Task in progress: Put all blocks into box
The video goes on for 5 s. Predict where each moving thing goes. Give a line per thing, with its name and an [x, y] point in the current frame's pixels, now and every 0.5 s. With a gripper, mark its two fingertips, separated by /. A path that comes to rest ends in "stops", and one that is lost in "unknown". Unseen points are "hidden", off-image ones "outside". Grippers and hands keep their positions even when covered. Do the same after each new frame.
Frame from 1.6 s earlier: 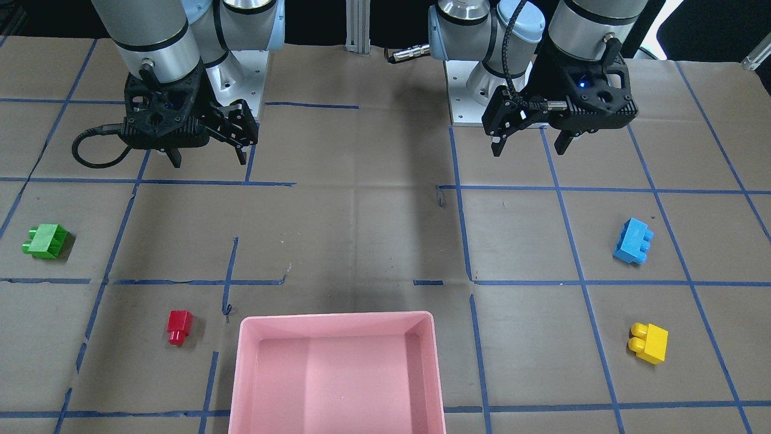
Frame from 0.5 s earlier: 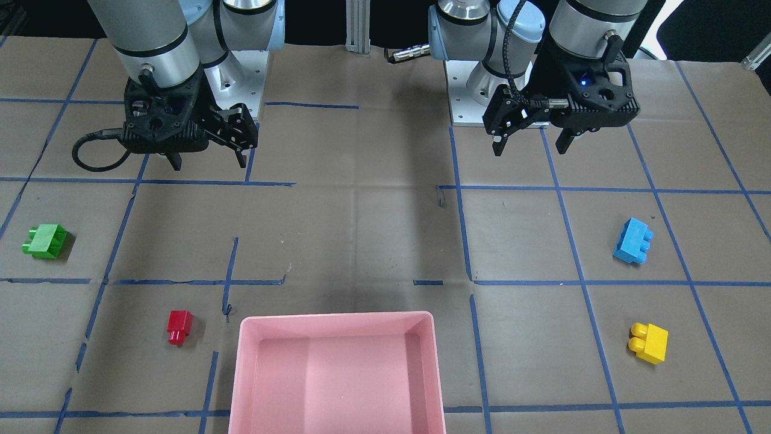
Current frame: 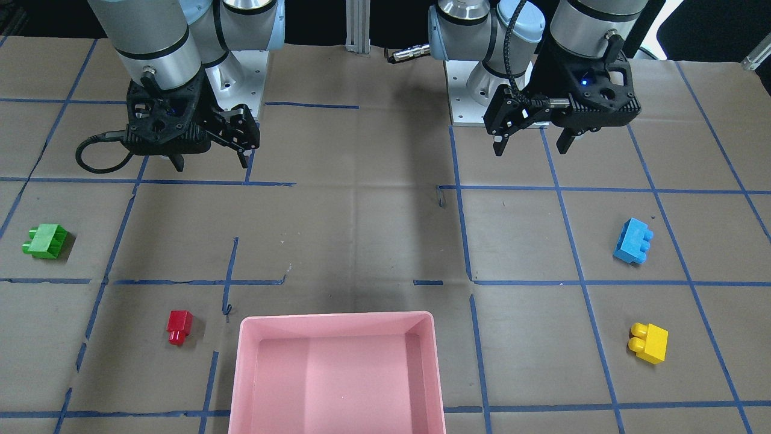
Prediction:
blue block: [634, 241] [634, 241] [634, 241] [634, 241] [634, 241] [634, 241] [634, 241] [634, 241] [632, 243] [631, 244] [648, 250]
robot's left gripper: [558, 153]/[500, 154] [631, 167]/[573, 164] [717, 174]/[660, 161] [752, 180]/[697, 159] [726, 218]/[677, 196] [682, 237]/[638, 218] [668, 247]/[629, 229] [650, 251]/[613, 233] [647, 253]/[610, 234] [644, 255]/[610, 236] [641, 255]/[617, 241]
robot's right gripper: [245, 168]/[186, 171] [245, 176]/[186, 179] [242, 179]/[183, 182] [154, 188]/[91, 194] [63, 195]/outside [34, 218]/outside [41, 227]/outside [51, 229]/[4, 229] [49, 231]/[3, 230] [59, 235]/[15, 234] [63, 236]/[20, 235]

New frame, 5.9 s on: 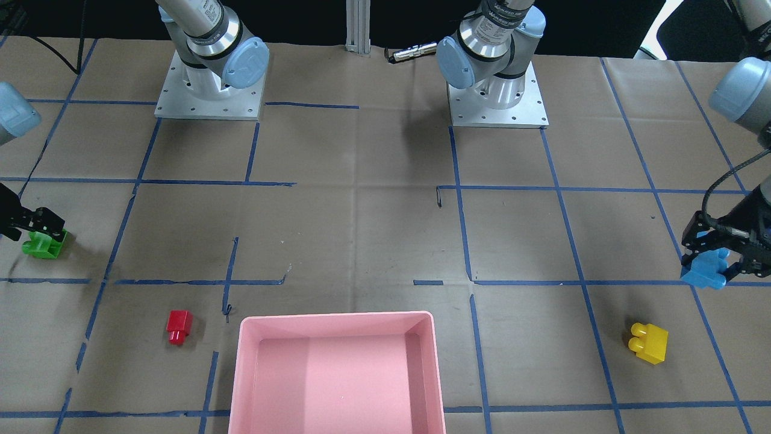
blue block: [706, 266] [645, 297] [584, 327] [504, 352] [408, 375] [388, 384] [385, 391] stops
green block: [43, 244] [34, 245] [25, 246] hidden hidden hidden hidden [32, 303] [165, 343] [299, 383] [323, 386]
robot's left gripper: [716, 278]/[681, 263] [688, 307]/[648, 293] [583, 336]/[541, 329] [455, 361]/[413, 359] [415, 386]/[378, 387] [411, 394]/[376, 396] [421, 390]/[368, 396] [473, 361]/[411, 369] [610, 352]/[548, 356] [717, 340]/[658, 335] [739, 317]/[685, 294]
robot's right gripper: [60, 238]/[19, 236] [55, 239]/[27, 238] [40, 241]/[10, 240] outside outside outside [15, 279]/outside [110, 316]/[68, 310] [255, 361]/[217, 356] [325, 375]/[289, 368] [343, 375]/[289, 365]

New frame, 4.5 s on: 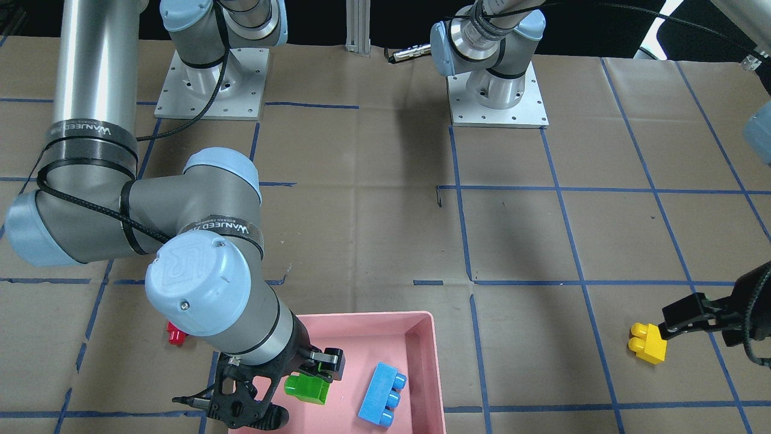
green block: [307, 386] [324, 386] [341, 387] [348, 387] stops
yellow block: [648, 342] [648, 342] [648, 342] [648, 343] [647, 344] [647, 346] [647, 346] [661, 346] [680, 345] [666, 352] [579, 368]
red block: [179, 327] [179, 327] [179, 327] [179, 327] [179, 327] [179, 327] [179, 327] [174, 329] [166, 332] [133, 327] [110, 329]
robot's left gripper: [722, 339]/[663, 332] [738, 317]/[684, 294] [711, 329]/[662, 300] [687, 343]/[641, 319] [672, 354]/[628, 332] [667, 357]/[625, 335] [661, 353]/[628, 335] [660, 351]/[631, 336] [682, 352]/[652, 336] [695, 354]/[658, 339] [601, 367]/[560, 360]
robot's right gripper: [327, 375]/[291, 368] [342, 375]/[288, 365] [252, 380]/[190, 374] [155, 361]/[88, 352] [171, 345]/[116, 340] [185, 335]/[135, 330] [199, 318]/[154, 314] [196, 316]/[171, 314] [187, 320]/[169, 318] [155, 319]/[135, 318] [125, 314]/[103, 313]

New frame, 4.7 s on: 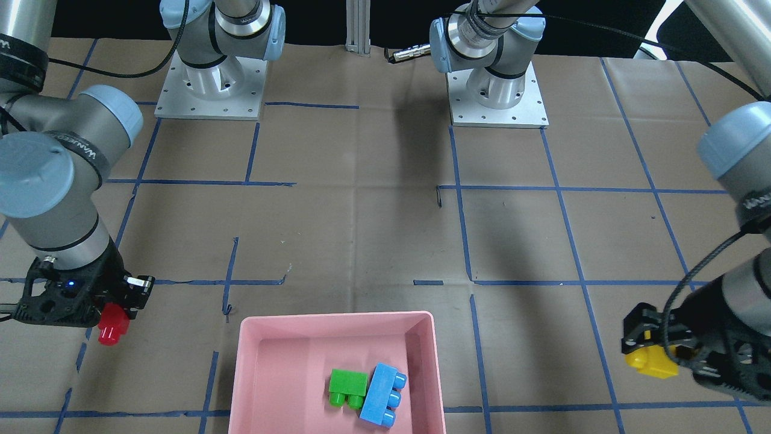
yellow block: [653, 357] [529, 376] [466, 387] [444, 394] [422, 400] [411, 404] stops
red block: [113, 323] [108, 333] [142, 343] [202, 353] [262, 363] [289, 384] [279, 416] [276, 424] stops
robot's left gripper: [667, 359]/[628, 347] [550, 372]/[510, 369] [433, 393]/[395, 397] [412, 391]/[363, 399] [450, 374]/[389, 381] [531, 316]/[469, 318] [552, 231]/[490, 231] [561, 198]/[499, 198] [560, 186]/[498, 185] [557, 181]/[495, 178] [560, 182]/[498, 179]
robot's right gripper: [137, 315]/[115, 313] [128, 316]/[105, 316] [165, 333]/[145, 332] [256, 344]/[238, 342] [307, 349]/[290, 346] [326, 361]/[308, 358] [335, 362]/[290, 356] [280, 348]/[230, 348] [217, 295]/[159, 301] [213, 204]/[152, 210] [213, 162]/[154, 162]

